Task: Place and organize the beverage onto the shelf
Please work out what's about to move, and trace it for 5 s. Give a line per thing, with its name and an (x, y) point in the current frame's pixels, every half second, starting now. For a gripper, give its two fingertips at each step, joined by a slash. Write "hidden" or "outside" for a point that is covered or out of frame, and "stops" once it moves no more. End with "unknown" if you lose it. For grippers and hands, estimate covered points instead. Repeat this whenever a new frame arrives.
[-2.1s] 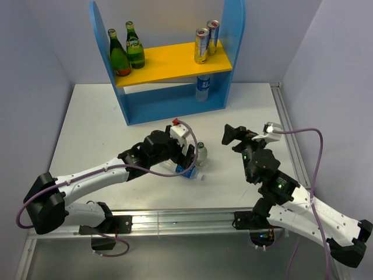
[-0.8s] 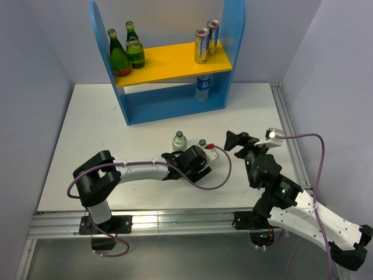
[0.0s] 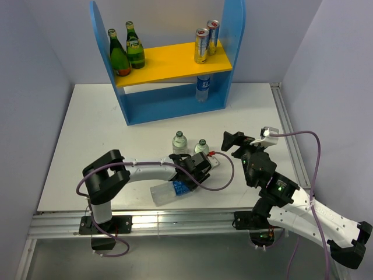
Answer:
plastic water bottle with blue label: (174, 190) (171, 181) (163, 150) (156, 120) (165, 114) (181, 108) (192, 101) (197, 97) (196, 94) stops
robot's left gripper: (190, 183)/(195, 189) (186, 182)/(191, 190) (181, 132)/(190, 139) (149, 92)/(159, 94) (163, 96)/(172, 98) (181, 91)/(189, 93) (192, 85)/(200, 87) (198, 83)/(206, 85) (196, 79)/(204, 81) (189, 77)/(205, 82) (179, 79)/(196, 85)

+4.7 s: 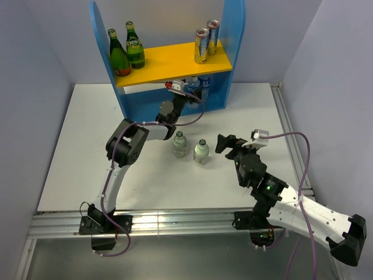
clear glass bottle with green cap: (180, 145) (180, 145) (180, 145) (180, 145) (180, 144) (176, 140) hidden hidden hidden (146, 106) (146, 106)
robot's left gripper: (186, 80)/(202, 86) (164, 91)/(182, 96) (152, 133)/(169, 142) (164, 156)/(180, 162) (174, 145)/(190, 151) (177, 138)/(189, 142) (161, 122)/(175, 124) (142, 107)/(154, 105) (134, 103)/(151, 101) (139, 108)/(157, 106) (148, 130)/(167, 132)

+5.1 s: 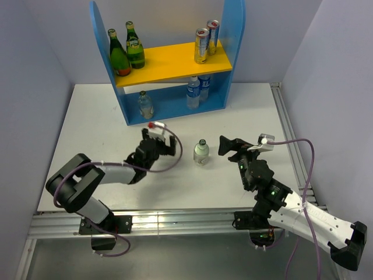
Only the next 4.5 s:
clear glass bottle with green cap: (146, 106) (146, 106) (146, 106) (146, 106) (145, 105) (141, 104) (137, 102) stops
clear glass bottle with green cap: (201, 153) (202, 152) (190, 140) (177, 126) (168, 114) hidden hidden hidden (156, 100) (156, 100)
robot's left gripper: (158, 135)/(176, 140) (195, 146)/(207, 159) (205, 139)/(215, 148) (177, 120)/(190, 124) (162, 105)/(174, 106) (156, 96)/(169, 96) (150, 95)/(166, 95) (148, 100)/(165, 100) (143, 113)/(161, 112) (146, 112)/(168, 110)
robot's right gripper: (221, 136)/(239, 140) (222, 136)/(240, 140) (223, 136)/(240, 140) (223, 137)/(240, 141) (222, 137)/(240, 141) (221, 137)/(239, 141) (220, 138)/(238, 141) (220, 138)/(238, 141) (218, 138)/(236, 142) (212, 109)/(233, 114)

